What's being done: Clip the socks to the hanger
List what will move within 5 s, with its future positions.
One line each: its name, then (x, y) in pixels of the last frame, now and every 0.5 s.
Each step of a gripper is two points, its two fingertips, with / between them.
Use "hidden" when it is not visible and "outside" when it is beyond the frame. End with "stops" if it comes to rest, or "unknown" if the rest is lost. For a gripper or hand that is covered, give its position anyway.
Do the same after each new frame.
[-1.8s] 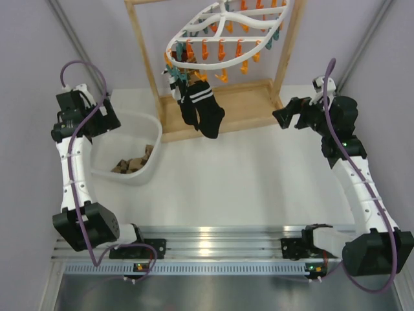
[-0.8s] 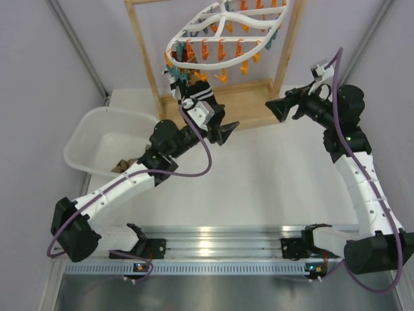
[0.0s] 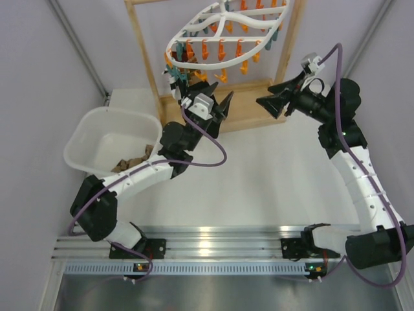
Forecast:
robot's left gripper: (219, 83)/(233, 91) (222, 76)/(230, 80) (222, 79)/(225, 81) (221, 80)/(224, 82) (219, 81)/(222, 83) (217, 82)/(221, 84) (217, 82)/(220, 85) (216, 82)/(219, 84) (199, 93)/(211, 105) (119, 106)/(131, 111) (133, 162)/(145, 167)
robot's right gripper: (257, 99)/(267, 88) (255, 95)/(265, 85) (234, 89)/(243, 75) (225, 91)/(230, 76) (216, 88)/(225, 72) (214, 80)/(224, 68) (211, 82)/(218, 71) (214, 74)/(215, 71) (215, 68)/(216, 68) stops

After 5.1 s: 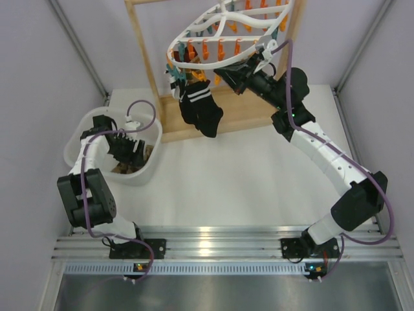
brown argyle sock: (135, 163) (135, 163) (133, 156) (123, 152) (112, 145) (120, 153) (130, 160) (131, 161) (131, 161) (131, 161) (131, 146)
brown argyle sock: (125, 166) (125, 166) (125, 166) (122, 161) stops
robot's left gripper: (132, 160)/(144, 165) (135, 157)/(148, 163) (136, 149)/(136, 149) (123, 140)/(123, 140) (113, 122)/(113, 122) (119, 119)/(121, 120) (128, 138)/(138, 145) (97, 155)/(112, 154) (98, 159)/(114, 159) (110, 158)/(113, 158) (107, 130)/(107, 130)

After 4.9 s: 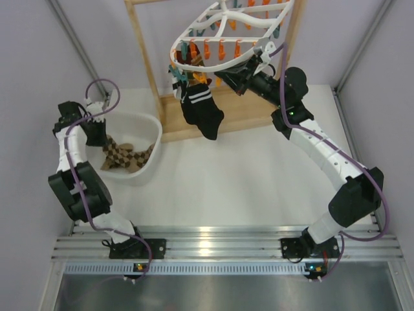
brown argyle sock: (127, 155) (146, 119) (187, 125) (206, 123) (219, 119) (222, 114) (224, 111) (223, 114) (221, 111) stops
robot's left gripper: (109, 143)/(109, 143) (127, 107)/(127, 107) (176, 94)/(176, 94) (213, 102)/(213, 102) (215, 94)/(215, 94) (216, 86)/(216, 86) (217, 86)/(217, 86) (217, 86)/(217, 86) (214, 85)/(214, 85) (215, 85)/(215, 85) (216, 83)/(216, 83)

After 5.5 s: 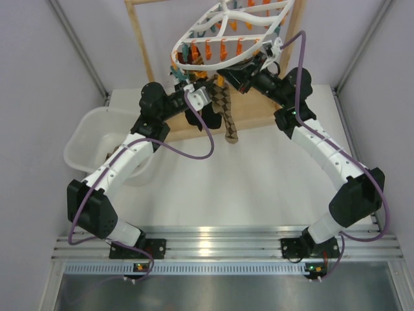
brown argyle sock: (223, 108) (221, 108) (218, 108) (210, 104) (202, 100) (203, 110) (198, 113) (198, 116) stops
robot's left gripper: (218, 80)/(218, 80) (218, 81)/(218, 81) (211, 80)/(211, 80) (200, 77)/(200, 77) (192, 76)/(192, 76) (187, 76)/(196, 88) (181, 88)/(191, 102) (207, 84)/(219, 93) (206, 77)/(220, 84) (209, 75)/(216, 79) (211, 78)/(214, 80)
robot's right gripper: (219, 68)/(220, 66) (215, 73)/(227, 60) (225, 80)/(235, 67) (234, 98)/(241, 86) (249, 70)/(258, 60) (243, 54)/(250, 47) (237, 55)/(241, 49) (233, 58)/(238, 52) (232, 58)/(237, 52) (231, 59)/(236, 53) (229, 61)/(235, 55)

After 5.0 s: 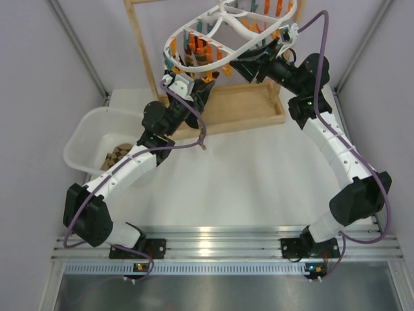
robot's left gripper: (211, 78)/(214, 80) (210, 81)/(213, 83) (210, 81)/(213, 84) (210, 81)/(213, 84) (210, 82)/(213, 84) (209, 81)/(212, 84) (203, 89)/(213, 99) (145, 96)/(156, 103) (128, 128)/(139, 134) (126, 157)/(135, 164) (123, 164)/(129, 171)
robot's right gripper: (229, 61)/(235, 55) (231, 83)/(233, 75) (212, 91)/(216, 81) (207, 87)/(214, 75) (201, 88)/(210, 74) (202, 81)/(205, 76) (206, 71)/(206, 70) (206, 72)/(206, 71) (207, 71)/(207, 70) (209, 70)/(210, 69) (211, 69)/(211, 69)

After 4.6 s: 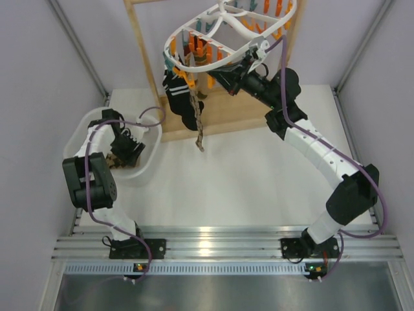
brown argyle sock: (122, 159) (122, 159) (122, 158) (126, 155) (130, 152) (128, 153) (126, 154) (124, 155) (125, 155) (126, 155) (125, 137)
robot's left gripper: (126, 159)/(134, 166) (124, 164)/(128, 169) (130, 135)/(131, 136) (112, 150)/(126, 154) (126, 152)/(126, 152) (123, 133)/(123, 133) (114, 143)/(117, 142) (116, 140)/(126, 144) (140, 146)/(143, 156) (141, 155)/(141, 158) (133, 137)/(133, 137)

